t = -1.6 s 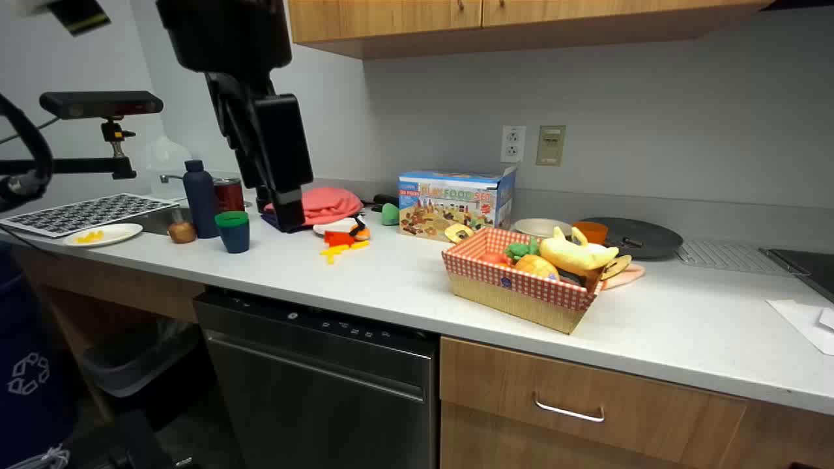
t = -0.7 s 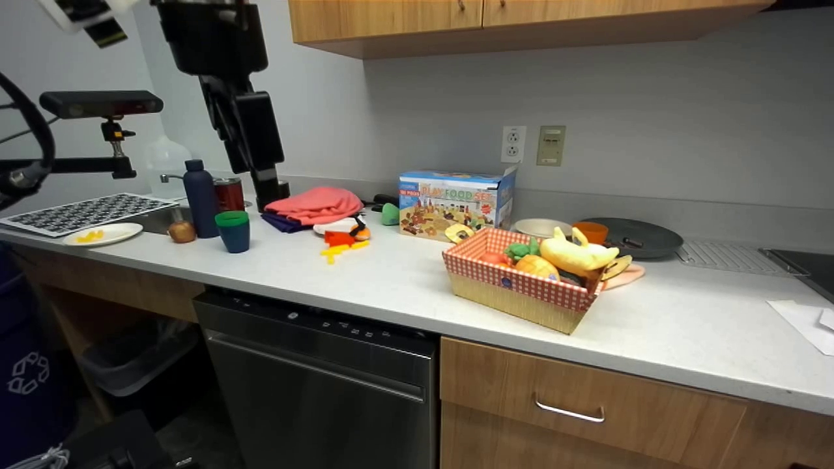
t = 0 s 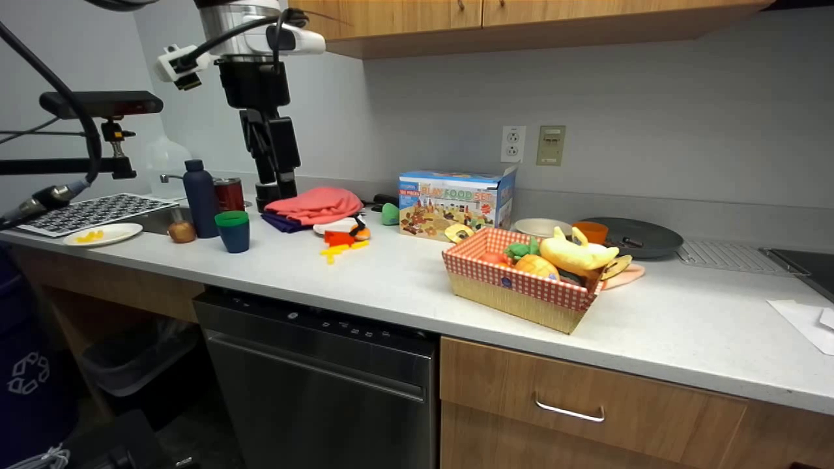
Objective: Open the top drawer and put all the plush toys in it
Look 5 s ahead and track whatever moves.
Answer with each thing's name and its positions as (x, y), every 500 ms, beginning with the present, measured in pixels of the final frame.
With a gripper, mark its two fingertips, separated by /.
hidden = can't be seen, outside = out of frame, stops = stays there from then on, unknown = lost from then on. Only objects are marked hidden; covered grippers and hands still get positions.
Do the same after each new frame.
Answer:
gripper: (290, 196)/(270, 182) (308, 207)/(293, 189) (399, 277)/(391, 241) (416, 287)/(412, 249) (437, 336)/(442, 292) (484, 406)/(493, 358) (504, 403)/(515, 357) (503, 419)/(516, 371) outside/(532, 427) (545, 465)/(560, 410) (545, 464)/(561, 410)

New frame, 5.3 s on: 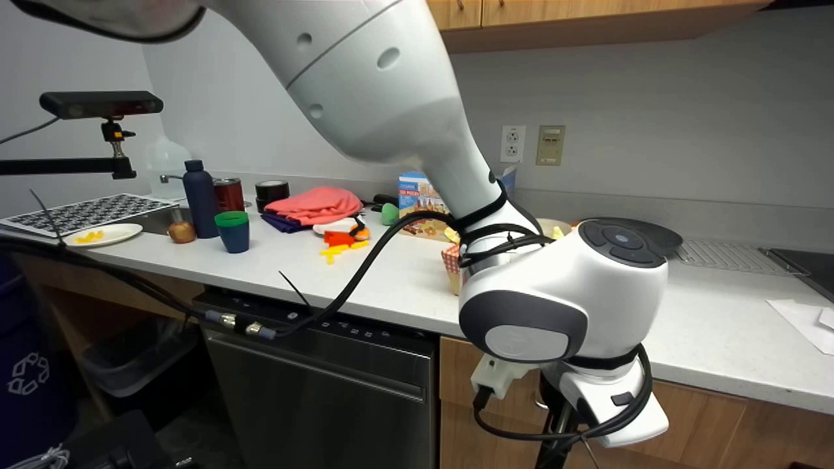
gripper: outside/(563, 417) (562, 456)/(573, 403) (561, 462)/(574, 410) (562, 466)/(574, 413) (560, 463)/(572, 411) outside/(570, 430) outside/(571, 457) outside/(587, 443) (590, 432)/(601, 365) (560, 439)/(571, 377) (559, 454)/(564, 393)

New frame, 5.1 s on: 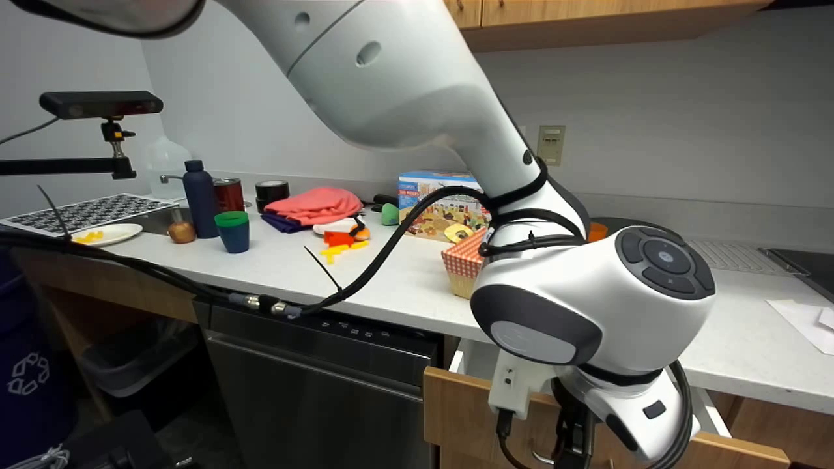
gripper: (559, 458)/(564, 398) outside/(567, 430) outside outside outside outside outside (600, 410)/(571, 355) (596, 389)/(570, 335) (644, 360)/(600, 313) (632, 280)/(574, 256)

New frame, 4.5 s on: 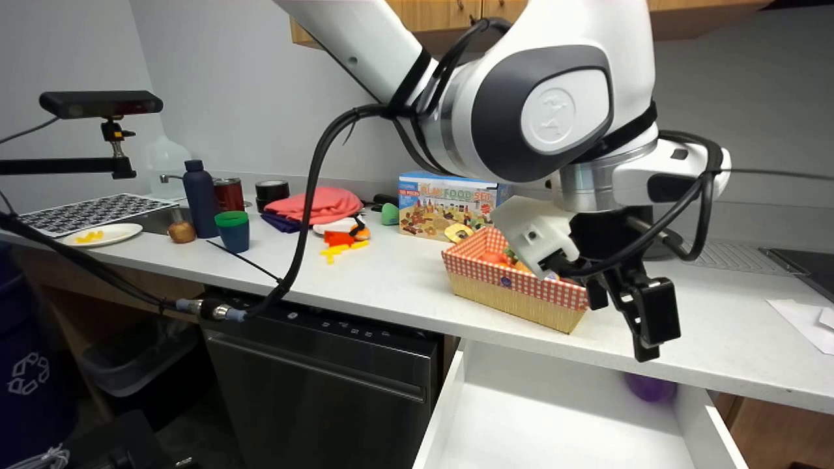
plush pineapple: (533, 266) (533, 266) (533, 266) (533, 266) (533, 266) (533, 266) (547, 265) (580, 252) (601, 261) (597, 325) (593, 376)
plush banana: hidden hidden (576, 251) (576, 251) (576, 252) (578, 254) (592, 252) (589, 256) (560, 266) (549, 272) (547, 274)
basket with red checkered lining: (528, 278) (528, 278) (528, 278) (528, 278) (528, 278) (528, 278) (536, 279) (545, 280) stops
gripper: (648, 355)/(601, 309) (628, 276)/(571, 253) (591, 259)/(538, 243) (579, 268)/(528, 254) (563, 274)/(515, 260) (553, 283)/(509, 269) (558, 284)/(538, 278) (598, 250)/(586, 247) (626, 244)/(612, 241) (616, 324)/(601, 318) (629, 351)/(583, 332)

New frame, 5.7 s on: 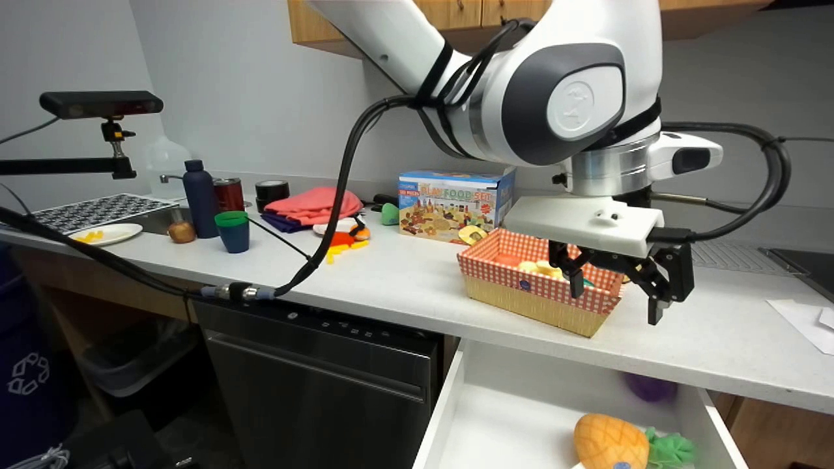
plush banana: (547, 274) (547, 274) (547, 274) (547, 274) (547, 274) (548, 275) (556, 275) (578, 272) (601, 264) (605, 315) (550, 427)
plush watermelon slice: (567, 279) (567, 279) (567, 279) (567, 279) (567, 279) (567, 279) (566, 278) (563, 278) (563, 278) (556, 267) (545, 299)
plush orange half: hidden hidden hidden hidden hidden hidden hidden hidden (523, 274) (519, 274) (502, 313)
red plush strawberry with green leaves: hidden hidden hidden hidden hidden hidden hidden hidden hidden (491, 289) (446, 348)
red toy fruit: (507, 263) (507, 263) (507, 263) (507, 263) (507, 263) (507, 263) (509, 264) (513, 264) (513, 264) (506, 254) (492, 290)
gripper: (654, 320)/(582, 297) (651, 267)/(583, 255) (627, 257)/(568, 248) (592, 260)/(541, 250) (570, 269)/(521, 258) (564, 286)/(517, 275) (564, 289)/(537, 282) (576, 264)/(568, 263) (600, 238)/(592, 237) (595, 290)/(587, 288) (615, 333)/(575, 316)

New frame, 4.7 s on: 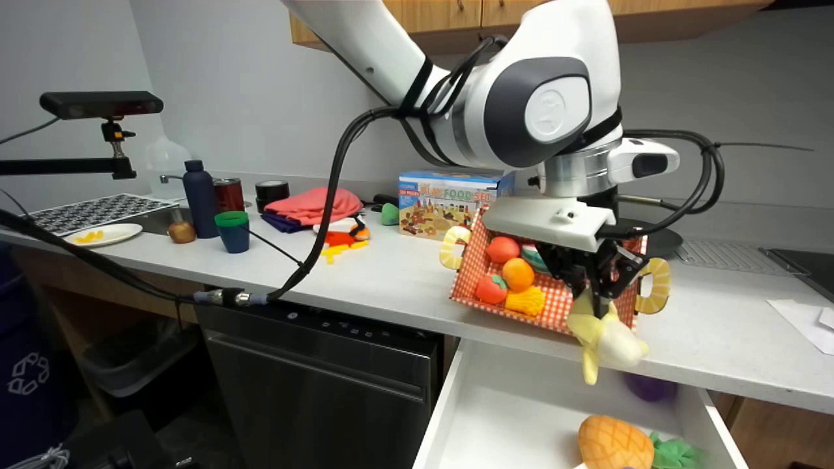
plush banana: (605, 337) (528, 462) hidden hidden hidden hidden hidden hidden hidden hidden hidden
basket with red checkered lining: (549, 275) (543, 301) (543, 302) (547, 295) (551, 287) (554, 280) stops
plush watermelon slice: (553, 262) (541, 321) (519, 425) (529, 411) (540, 398) (550, 386) (550, 386) (550, 386) (550, 386) hidden hidden
plush orange half: (517, 274) (496, 337) (493, 457) (493, 456) (493, 455) (494, 455) (494, 455) (494, 455) (494, 455) (494, 455) hidden
red plush strawberry with green leaves: (491, 289) (427, 371) hidden hidden hidden hidden hidden hidden hidden hidden hidden
red toy fruit: (503, 249) (487, 306) (487, 301) hidden hidden hidden hidden hidden hidden hidden hidden
gripper: (601, 313)/(585, 307) (623, 332)/(572, 312) (635, 329)/(573, 304) (643, 308)/(582, 288) (638, 240)/(581, 233) (643, 213)/(585, 211) (703, 297)/(625, 288) (665, 447)/(581, 407) (655, 468)/(572, 424) outside outside

